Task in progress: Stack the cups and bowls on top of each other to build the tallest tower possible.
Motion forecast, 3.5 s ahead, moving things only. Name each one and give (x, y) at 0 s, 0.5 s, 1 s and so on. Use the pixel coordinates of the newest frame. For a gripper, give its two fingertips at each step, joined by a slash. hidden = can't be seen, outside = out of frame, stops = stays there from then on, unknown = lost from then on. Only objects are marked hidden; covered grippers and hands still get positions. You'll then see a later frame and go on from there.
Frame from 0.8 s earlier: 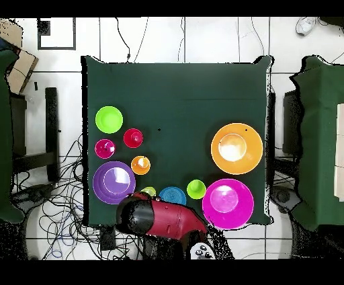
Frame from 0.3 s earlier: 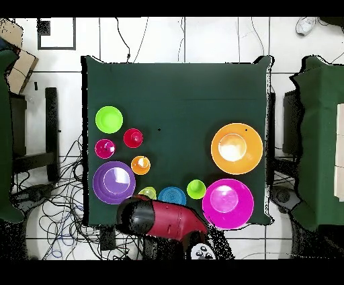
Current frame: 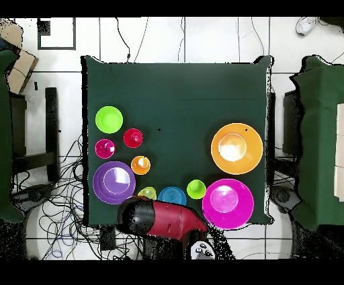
gripper: (142, 204)/(153, 205) (141, 204)/(152, 205) (142, 199)/(152, 200) (143, 193)/(153, 194) (144, 187)/(154, 187) (144, 181)/(154, 182) (144, 178)/(154, 179) (143, 178)/(153, 179)

